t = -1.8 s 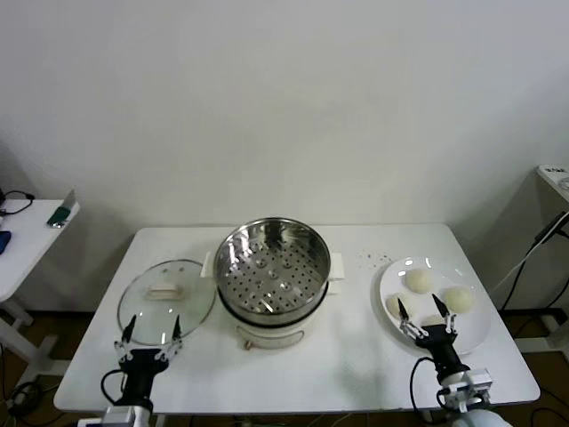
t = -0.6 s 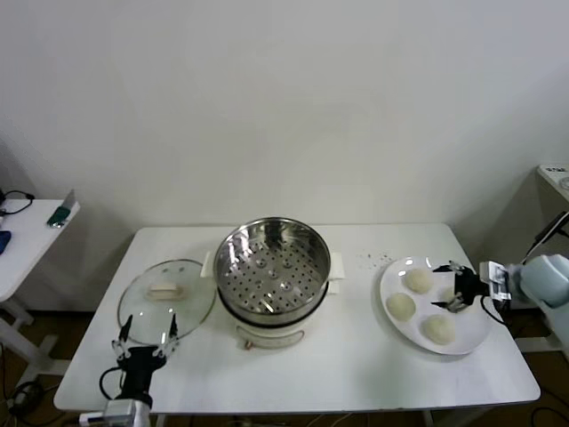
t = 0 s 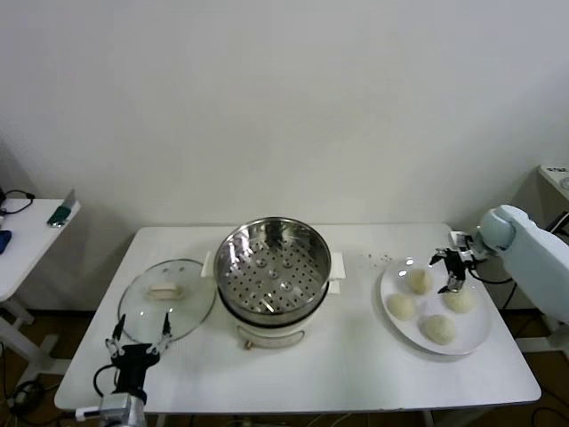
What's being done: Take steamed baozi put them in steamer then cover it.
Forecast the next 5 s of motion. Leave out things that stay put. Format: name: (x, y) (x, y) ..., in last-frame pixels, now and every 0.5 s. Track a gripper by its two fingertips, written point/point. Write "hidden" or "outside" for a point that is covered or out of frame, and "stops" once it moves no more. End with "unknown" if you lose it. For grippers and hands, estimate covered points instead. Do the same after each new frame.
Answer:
white steamed baozi: (419, 280) (417, 280) (419, 278) (421, 276) (410, 256) (371, 215) (311, 210) (281, 231) (270, 249) stops
robot's left gripper: (123, 314)/(165, 312) (118, 314)/(160, 311) (117, 317)/(159, 314) (113, 319)/(155, 316) (112, 321)/(154, 318) (118, 326)/(161, 323) (119, 330)/(161, 328) (116, 332)/(158, 329) (113, 337)/(155, 332) (111, 341)/(154, 336) (112, 343)/(155, 338)
robot's right gripper: (430, 265)/(438, 292) (422, 267)/(431, 293) (418, 271)/(427, 297) (421, 270)/(429, 292) (406, 240)/(418, 261) (347, 198)/(370, 215) (288, 212)/(317, 218) (263, 238)/(292, 238) (261, 251)/(289, 250) (261, 244)/(293, 243) (282, 206)/(314, 219)

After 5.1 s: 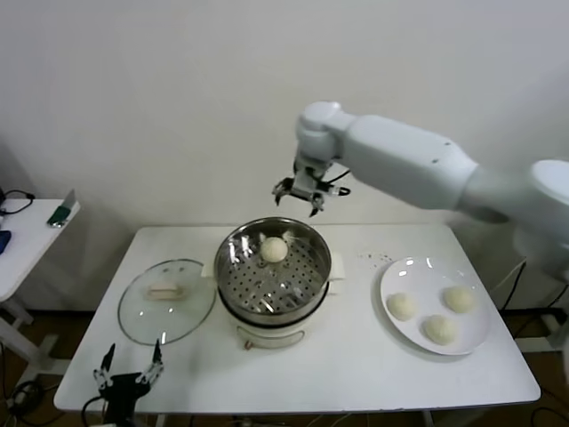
white steamed baozi: (401, 306) (401, 306) (401, 306) (401, 305) (401, 305) (393, 296) (353, 255) (314, 214) (267, 235) (250, 263) (247, 274)
robot's left gripper: (113, 343)/(156, 338) (115, 344)/(158, 340) (114, 348)/(157, 344) (116, 353)/(158, 348) (114, 357)/(157, 352) (112, 360)/(155, 355) (117, 357)/(160, 352) (127, 348)/(170, 345) (125, 349)/(168, 346) (120, 351)/(164, 348) (120, 353)/(163, 350)
robot's right gripper: (298, 204)/(329, 221) (381, 238)/(397, 268) (406, 280)/(416, 310) (404, 292)/(413, 321) (399, 294)/(407, 321) (403, 290)/(409, 313) (379, 230)/(385, 254) (308, 198)/(313, 222) (260, 231)/(266, 255) (249, 258)/(256, 282) (249, 256)/(258, 284)

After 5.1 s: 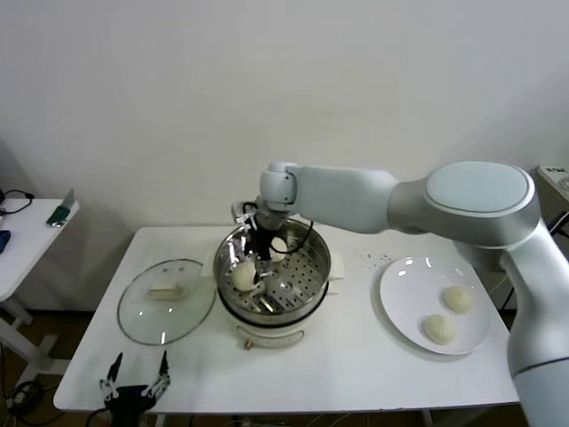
white steamed baozi: (438, 329) (438, 329) (438, 329) (438, 329) (438, 329) (438, 327) (427, 301) (383, 250) (320, 242) (285, 275) (279, 294)
robot's right gripper: (251, 253)/(260, 281) (302, 236)/(313, 265) (388, 260)/(400, 291) (434, 302)/(448, 334) (439, 314)/(453, 346) (437, 319)/(450, 346) (427, 290)/(443, 315) (367, 228)/(393, 245) (295, 238)/(326, 245) (269, 283)/(300, 282) (263, 296)/(298, 292)

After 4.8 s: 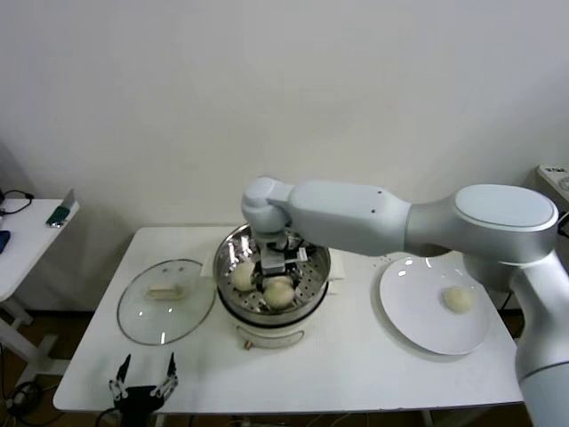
white steamed baozi: (458, 299) (458, 299) (458, 299) (458, 299) (458, 299) (457, 298) (456, 298) (456, 297) (443, 267) (390, 238) (327, 211)
robot's left gripper: (128, 354)/(171, 351) (129, 353)/(171, 350) (127, 352)/(169, 350) (125, 350)/(167, 348) (124, 355)/(167, 353) (124, 359)/(167, 357) (125, 361)/(168, 360) (124, 362)/(167, 360) (130, 360)/(172, 358) (145, 349)/(187, 348) (150, 340)/(192, 341)
robot's right gripper: (266, 295)/(298, 292) (262, 286)/(298, 284) (303, 234)/(334, 250) (395, 230)/(411, 259) (449, 268)/(462, 298) (463, 283)/(475, 312) (454, 285)/(466, 313) (455, 288)/(466, 313) (443, 261)/(452, 284) (390, 196)/(396, 220) (326, 204)/(330, 229)

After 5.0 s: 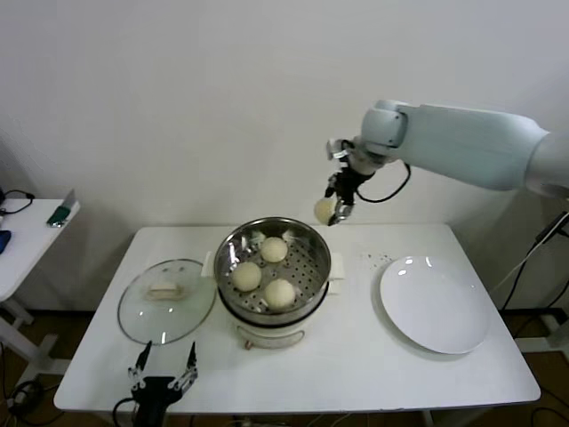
white steamed baozi: (327, 211) (308, 243) (300, 260) (300, 267) stops
robot's left gripper: (150, 340)/(192, 341) (146, 339)/(188, 339) (145, 340)/(187, 340) (146, 337)/(188, 337) (141, 336)/(183, 335) (134, 334)/(177, 334) (123, 321)/(169, 323) (117, 295)/(157, 309) (137, 279)/(156, 301) (159, 276)/(168, 298) (163, 274)/(168, 296)
robot's right gripper: (326, 204)/(330, 229) (304, 237)/(308, 263) (303, 255)/(306, 280) (304, 250)/(307, 279) (310, 227)/(312, 258) (321, 201)/(315, 234) (342, 192)/(323, 221) (378, 210)/(351, 228) (422, 248)/(390, 255) (433, 274)/(401, 279) (433, 274)/(401, 280)

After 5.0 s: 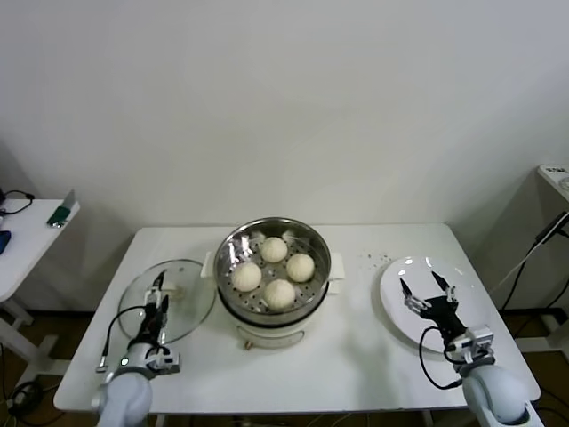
glass lid with cream handle: (166, 302) (166, 302) (166, 302) (160, 302) (143, 293) (121, 270) (154, 255) (224, 243) (268, 250) (273, 262) (272, 264)
robot's left gripper: (163, 274)/(168, 296) (163, 265)/(168, 285) (164, 263)/(167, 279) (162, 271)/(163, 274) (145, 262)/(146, 264) (118, 238)/(119, 240) (141, 216)/(143, 218) (216, 206)/(217, 209) (261, 211)/(261, 214) (274, 223)/(274, 226) (273, 226)/(273, 228)
robot's right gripper: (433, 274)/(401, 280) (429, 273)/(397, 280) (424, 273)/(392, 281) (420, 272)/(389, 279) (426, 271)/(394, 278) (421, 269)/(390, 277) (409, 264)/(380, 273) stops

